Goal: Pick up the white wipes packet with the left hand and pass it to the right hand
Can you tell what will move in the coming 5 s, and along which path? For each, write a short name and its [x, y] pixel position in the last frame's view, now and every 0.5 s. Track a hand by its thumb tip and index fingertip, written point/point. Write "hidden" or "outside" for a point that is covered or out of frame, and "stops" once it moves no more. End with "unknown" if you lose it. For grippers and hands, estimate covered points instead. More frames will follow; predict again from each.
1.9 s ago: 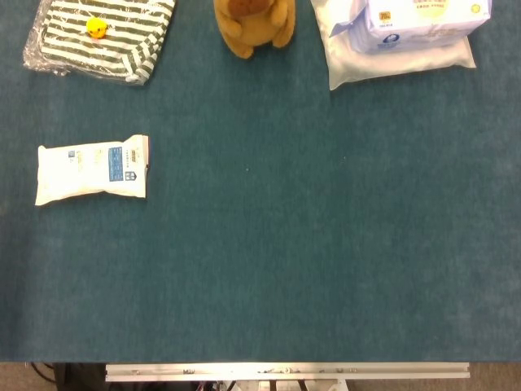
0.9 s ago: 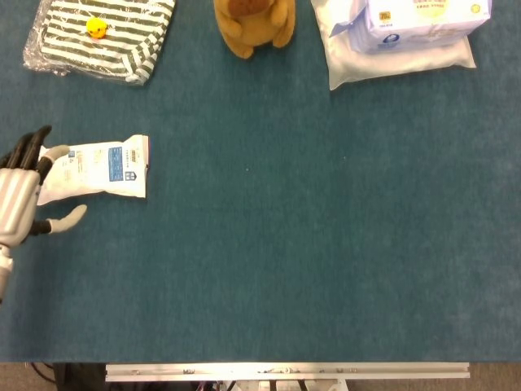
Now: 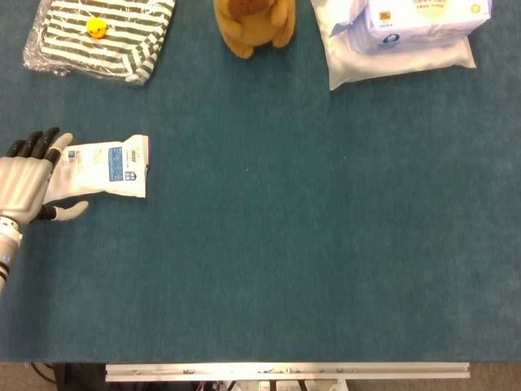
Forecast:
white wipes packet: [93, 169] [93, 169] [93, 169] [93, 169] [93, 171] [96, 176] [111, 174] [132, 169] [165, 163] [189, 163] [203, 152]
left robot hand: [86, 204]/[70, 135] [86, 202]/[73, 135] [79, 203]/[67, 136] [73, 203]/[64, 136] [68, 201]/[65, 145] [64, 200]/[67, 150] [79, 198]/[82, 149] [100, 195]/[103, 144] [133, 187]/[137, 134] [156, 185]/[161, 133] [168, 177]/[171, 125]
right robot hand: outside outside outside outside outside outside outside outside [453, 199]/[441, 141] [402, 212]/[379, 134] [359, 216]/[330, 141]

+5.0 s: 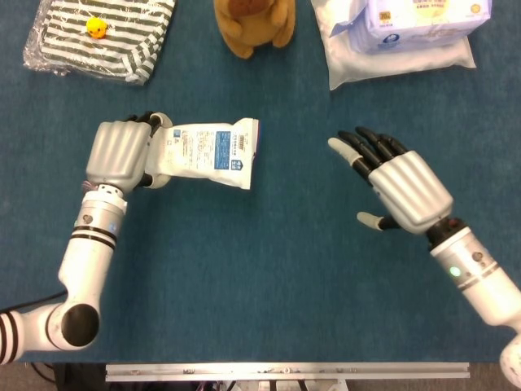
white wipes packet: [203, 152] [214, 148] [227, 157] [242, 173] [255, 189] [263, 201] [270, 212] [277, 224] [283, 235] [286, 239] [289, 238]
left robot hand: [168, 177]/[171, 125] [182, 176]/[181, 123] [194, 184]/[194, 129] [206, 199]/[211, 143] [219, 212]/[226, 156] [226, 223]/[235, 167] [232, 232]/[243, 177] [238, 243]/[252, 188] [243, 253]/[261, 199] [246, 256]/[264, 203] [247, 257]/[266, 205]
right robot hand: [359, 216]/[330, 141] [340, 212]/[312, 137] [330, 219]/[300, 144] [332, 222]/[301, 145] [330, 224]/[296, 151] [329, 222]/[297, 164] [328, 224]/[298, 178] [331, 233]/[297, 193] [336, 241]/[298, 208] [337, 242]/[308, 217] [337, 239]/[314, 217]

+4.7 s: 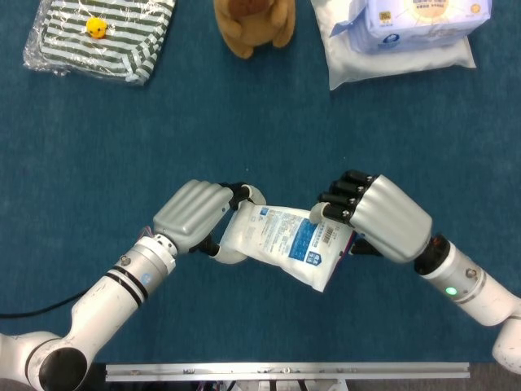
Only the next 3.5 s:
white wipes packet: [287, 239] [290, 238] [318, 235] [298, 230] [323, 217] [403, 204] [450, 183] [457, 173]
left robot hand: [247, 257]/[265, 204] [247, 257]/[267, 205] [238, 264]/[266, 201] [232, 260]/[260, 188] [210, 249]/[227, 166] [166, 224]/[162, 134] [89, 207]/[72, 122] [64, 207]/[40, 124]
right robot hand: [339, 241]/[313, 219] [336, 237]/[315, 215] [338, 228]/[328, 212] [342, 222]/[334, 209] [367, 207]/[362, 194] [427, 194]/[418, 174] [488, 187]/[488, 171] [505, 184]/[506, 167]

